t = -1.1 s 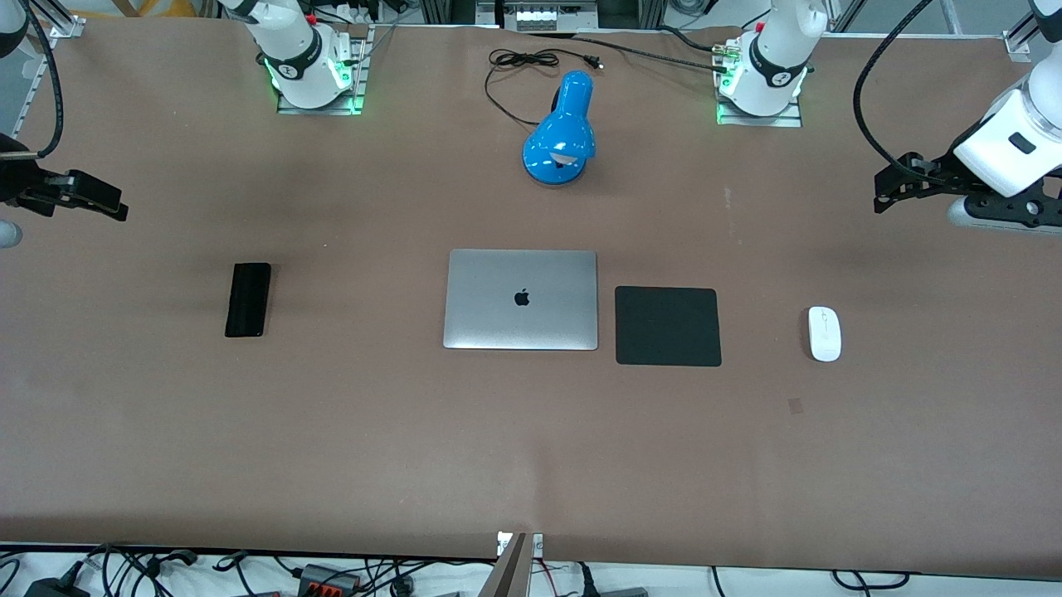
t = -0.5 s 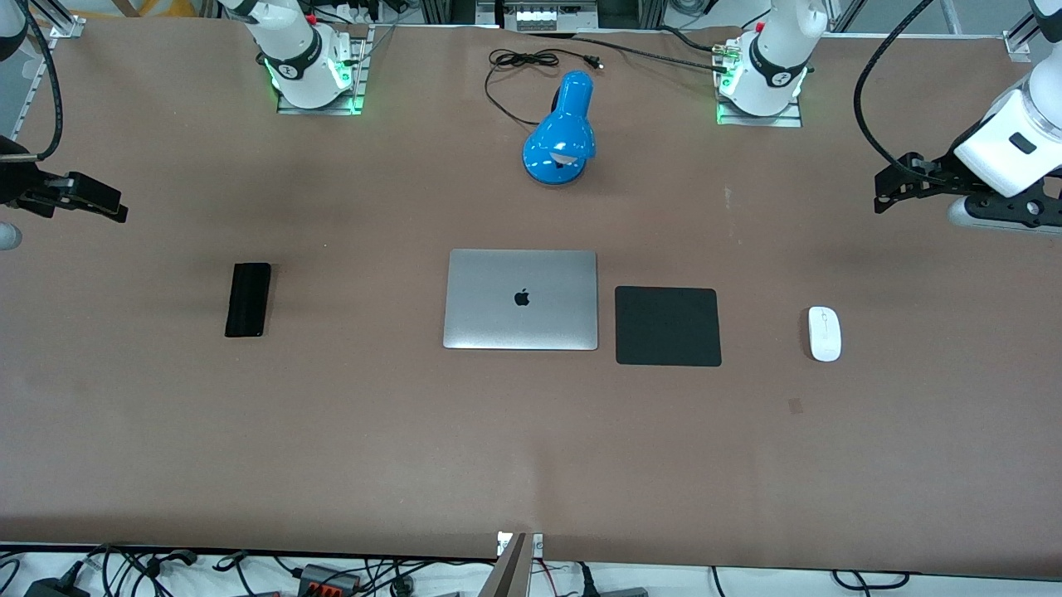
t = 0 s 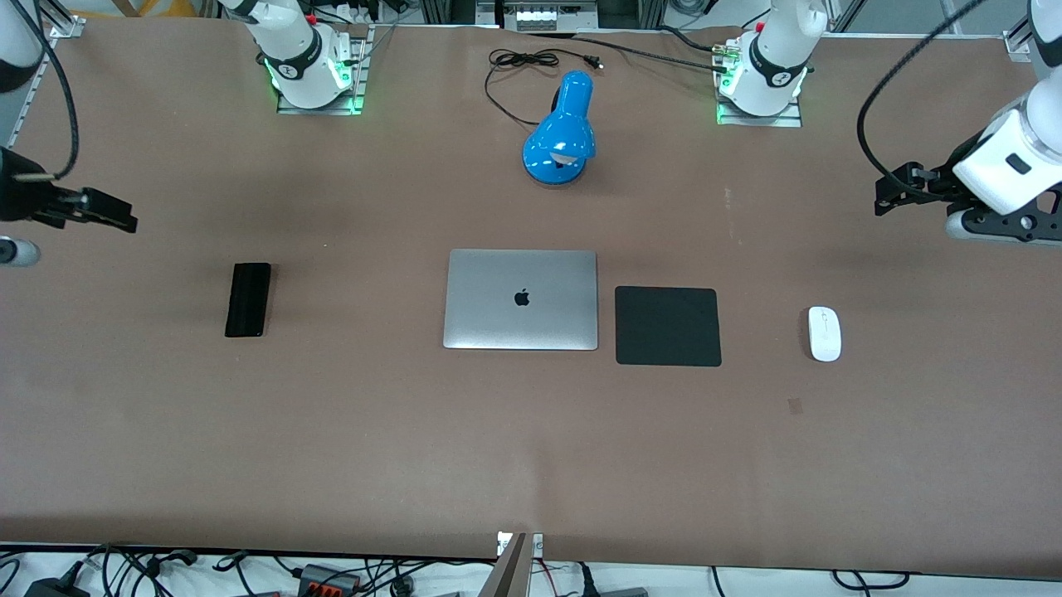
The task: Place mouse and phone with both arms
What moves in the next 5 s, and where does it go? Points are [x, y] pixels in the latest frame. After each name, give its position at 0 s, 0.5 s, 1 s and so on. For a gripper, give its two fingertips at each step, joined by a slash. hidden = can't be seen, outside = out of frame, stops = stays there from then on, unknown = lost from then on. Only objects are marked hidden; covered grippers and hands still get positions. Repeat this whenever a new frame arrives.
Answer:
black phone: [249, 300] [249, 300] [249, 300] [249, 300] [249, 300] [249, 300] [249, 300] [282, 303] [360, 302] [400, 300] [400, 301]
white mouse: [825, 333] [825, 333] [825, 333] [825, 333] [825, 333] [825, 333] [843, 336] [838, 329] [759, 321] [690, 317] hidden
robot's left gripper: [879, 210]/[945, 215] [843, 258]/[900, 262] [821, 338]/[869, 340] [807, 343]/[852, 348] [802, 334]/[843, 338] [808, 337]/[835, 340] [824, 338]/[854, 342] [833, 329]/[866, 334] [736, 318]/[769, 321] [670, 310]/[699, 310] [658, 326]/[686, 326]
robot's right gripper: [67, 222]/[131, 226] [138, 293]/[191, 296] [204, 305]/[248, 307] [221, 304]/[262, 306] [229, 302]/[270, 302] [232, 303]/[267, 302] [232, 303]/[266, 301] [251, 307]/[286, 307] [355, 301]/[390, 306] [381, 300]/[415, 304] [381, 301]/[415, 305]

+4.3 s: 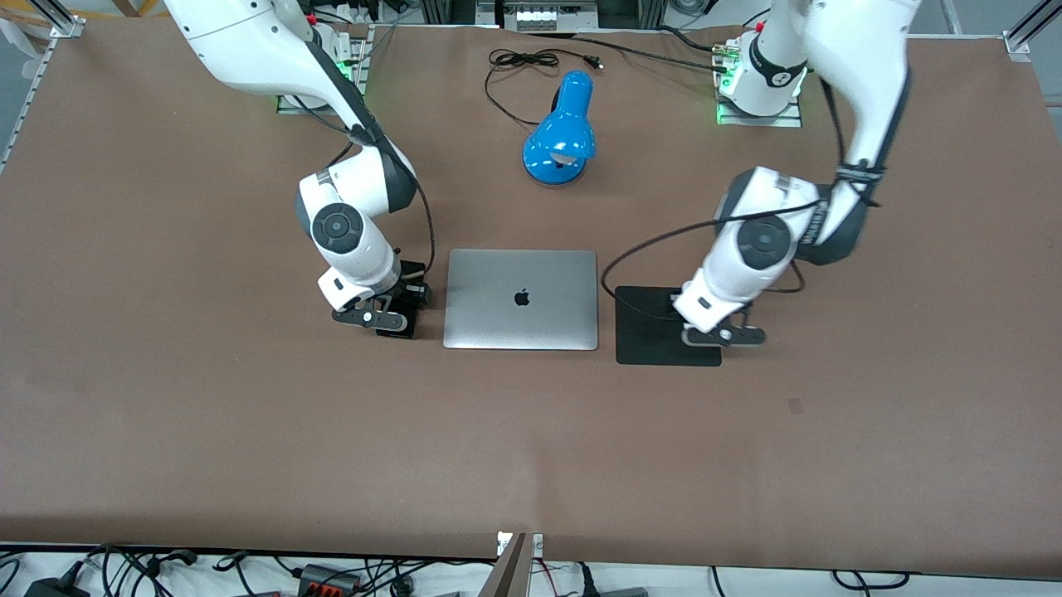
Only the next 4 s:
white mouse: [690, 317] hidden hidden hidden [670, 325] stops
robot's left gripper: [681, 313]/[711, 313] [663, 323]/[691, 322] [655, 328]/[683, 328] [660, 330]/[705, 329] [743, 300]/[801, 308] [842, 229]/[911, 240] [862, 239]/[925, 246] [881, 210]/[946, 216] [880, 210]/[945, 217]
robot's right gripper: [383, 299]/[416, 304] [381, 301]/[414, 305] [376, 303]/[416, 307] [271, 303]/[320, 313] [95, 265]/[153, 278] [55, 215]/[118, 229] stops

